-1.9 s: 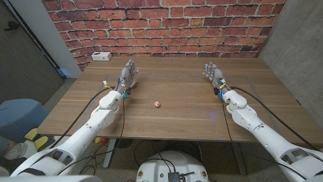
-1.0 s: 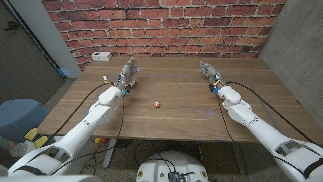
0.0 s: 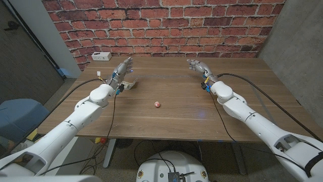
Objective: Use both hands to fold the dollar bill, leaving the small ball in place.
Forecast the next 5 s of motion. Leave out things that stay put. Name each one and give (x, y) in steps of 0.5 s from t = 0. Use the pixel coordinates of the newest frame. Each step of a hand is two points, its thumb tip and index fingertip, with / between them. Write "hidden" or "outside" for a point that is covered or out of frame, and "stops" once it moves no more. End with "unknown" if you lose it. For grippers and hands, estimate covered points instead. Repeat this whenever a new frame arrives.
left robot hand: (132, 71)/(131, 57) (130, 72)/(130, 58) (128, 73)/(129, 60) (127, 75)/(127, 61) (125, 76)/(126, 62) (122, 76)/(124, 63) (120, 76)/(122, 64) (118, 77)/(121, 65) (116, 77)/(120, 66) stops
right robot hand: (191, 65)/(187, 60) (184, 65)/(180, 61) (177, 65)/(173, 61) (171, 65)/(166, 62) (166, 66)/(161, 63) (161, 68)/(156, 65) (156, 70)/(152, 68) (153, 72)/(149, 70) (149, 75)/(145, 73) (146, 77)/(142, 76) (145, 80)/(140, 77)

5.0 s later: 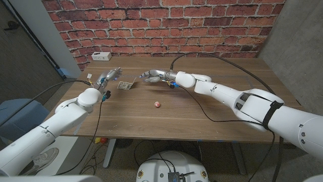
dollar bill: (127, 85) (127, 85) (127, 85) (127, 85) (127, 85) (127, 85) (127, 85) (130, 85) (132, 84) (137, 86) (139, 86)
left robot hand: (116, 79)/(121, 68) (113, 80)/(116, 69) (111, 81)/(112, 71) (111, 81)/(112, 71) (112, 81)/(113, 71) (113, 81)/(114, 70) (113, 81)/(114, 70) (113, 81)/(113, 69) (113, 80)/(114, 68) (116, 76)/(116, 68) (122, 77)/(119, 72)
right robot hand: (145, 80)/(140, 77) (144, 82)/(138, 77) (142, 83)/(136, 78) (140, 85)/(133, 79) (139, 85)/(132, 79) (139, 85)/(132, 79) (140, 86)/(134, 81) (138, 86)/(136, 82) (140, 85)/(139, 82) (145, 85)/(143, 82) (147, 85)/(145, 82)

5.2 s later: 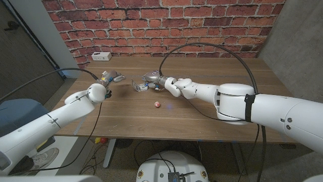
dollar bill: (139, 86) (140, 86) (141, 85) (142, 84) (145, 81) (146, 80) (146, 83) stops
left robot hand: (124, 77)/(120, 74) (128, 79)/(126, 76) (132, 81)/(131, 77) (135, 83)/(136, 79) (141, 85)/(142, 80) (143, 83)/(144, 77) (143, 82)/(144, 78) (141, 84)/(141, 79) (139, 82)/(139, 75) (133, 75)/(132, 69) (128, 70)/(125, 65)

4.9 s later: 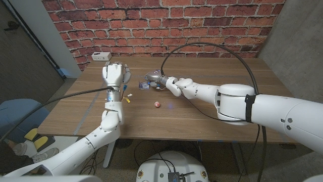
left robot hand: (128, 70)/(126, 65) (125, 69)/(121, 66) (130, 76)/(125, 71) (135, 80)/(133, 77) (138, 81)/(137, 79) (141, 82)/(140, 80) (144, 83)/(144, 81) (145, 83)/(146, 81) stops

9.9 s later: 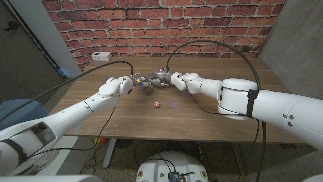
dollar bill: (149, 83) (151, 82) (152, 82) (152, 82) (152, 83) (152, 83) (152, 82) (152, 83) (154, 82) (155, 81) (150, 94)
left robot hand: (151, 84)/(150, 80) (152, 81)/(151, 75) (153, 82)/(152, 77) (153, 82)/(152, 79) (153, 83)/(152, 79) (153, 83)/(152, 79) (153, 85)/(154, 81) (153, 88)/(153, 84) (152, 85)/(153, 80) (153, 77)/(154, 72) (153, 66)/(153, 59)
right robot hand: (150, 81)/(150, 77) (153, 80)/(152, 77) (153, 80)/(152, 77) (153, 80)/(152, 77) (153, 80)/(153, 77) (153, 80)/(153, 77) (153, 82)/(153, 77) (153, 83)/(151, 78) (154, 78)/(151, 72) stops

